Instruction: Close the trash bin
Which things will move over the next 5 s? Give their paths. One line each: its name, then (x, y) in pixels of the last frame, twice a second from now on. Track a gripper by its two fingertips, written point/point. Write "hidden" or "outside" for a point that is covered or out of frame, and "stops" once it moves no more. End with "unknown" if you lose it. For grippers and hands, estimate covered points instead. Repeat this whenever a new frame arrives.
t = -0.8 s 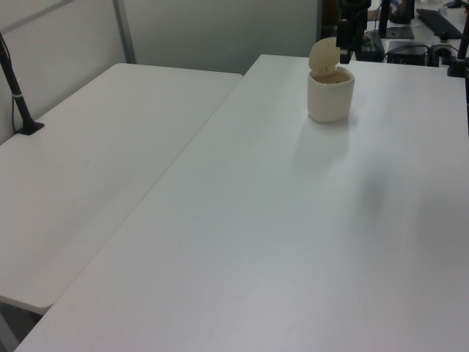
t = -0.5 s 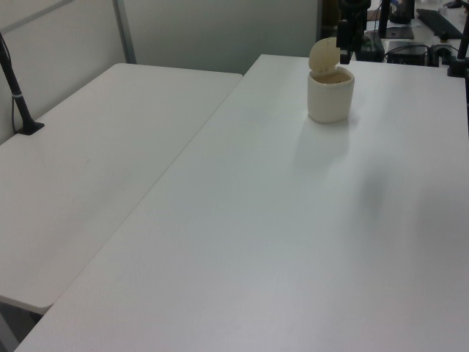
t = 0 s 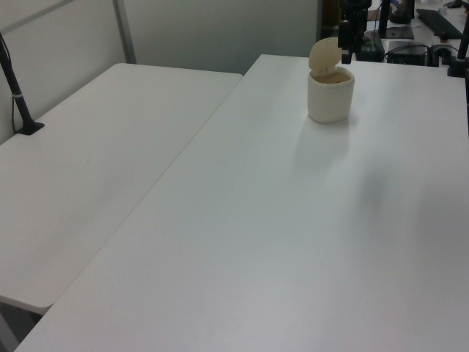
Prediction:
small white trash bin with hinged lid: (330, 85) (330, 85) (330, 85) (330, 85) (330, 85) (330, 85) (330, 86) (330, 91) (329, 94) stops
gripper: (356, 53)/(347, 64) (354, 57)/(353, 58) (349, 54)/(349, 54) (340, 61)/(339, 61) (327, 37)/(327, 37) (326, 20)/(326, 20) (326, 38)/(326, 38) (333, 60)/(333, 60) (331, 77)/(331, 77) (330, 76)/(330, 77) (335, 61)/(321, 67)

